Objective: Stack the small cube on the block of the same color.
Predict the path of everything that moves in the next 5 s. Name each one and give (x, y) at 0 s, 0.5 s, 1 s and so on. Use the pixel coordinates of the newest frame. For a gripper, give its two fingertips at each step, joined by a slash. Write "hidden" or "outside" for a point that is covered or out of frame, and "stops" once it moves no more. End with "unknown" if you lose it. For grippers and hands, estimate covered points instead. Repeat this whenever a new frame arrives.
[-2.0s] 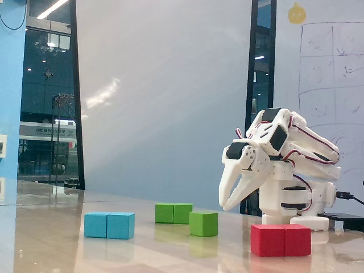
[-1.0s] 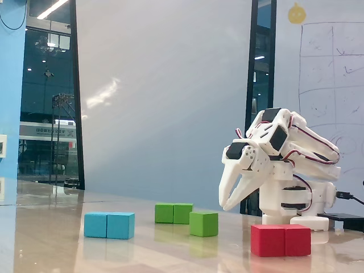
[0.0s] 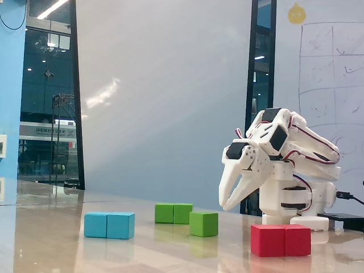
small green cube: (204, 224) (204, 224) (204, 224) (204, 224) (204, 224) (204, 224) (204, 224) (206, 224) (187, 203) (168, 181) (158, 172)
gripper: (225, 208)/(225, 208) (224, 185)/(224, 185) (206, 173)/(206, 173) (218, 199)/(214, 199) (221, 203)/(188, 205) (225, 211)/(190, 219) (218, 222)/(182, 230) (215, 226)/(196, 230) (214, 226)/(198, 229) (170, 190)/(153, 189) (166, 173)/(150, 171)

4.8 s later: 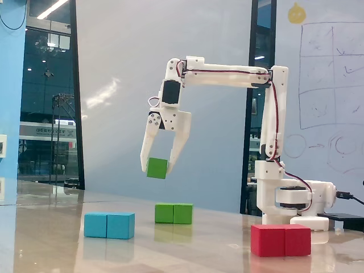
small green cube: (157, 168) (158, 176) (160, 185) (161, 191) (164, 193) (168, 195) (173, 195) (176, 195) (176, 195) (173, 195) (172, 195)
gripper: (164, 174)/(148, 172) (168, 180)/(153, 179) (165, 194)/(150, 193) (168, 194)/(153, 194) (176, 198)/(160, 199) (175, 199)/(159, 199) (187, 199)/(169, 202) (187, 199)/(169, 202) (184, 199)/(160, 202) (183, 196)/(138, 202) (184, 197)/(148, 201)

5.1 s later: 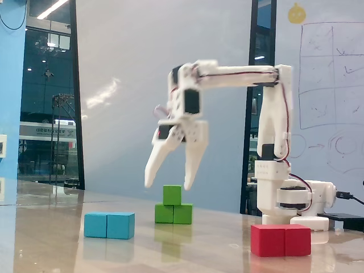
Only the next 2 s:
gripper: (186, 190)/(151, 190) (214, 197)/(202, 193) (225, 214)/(225, 214) (225, 208)/(225, 208) (225, 209)/(225, 209)

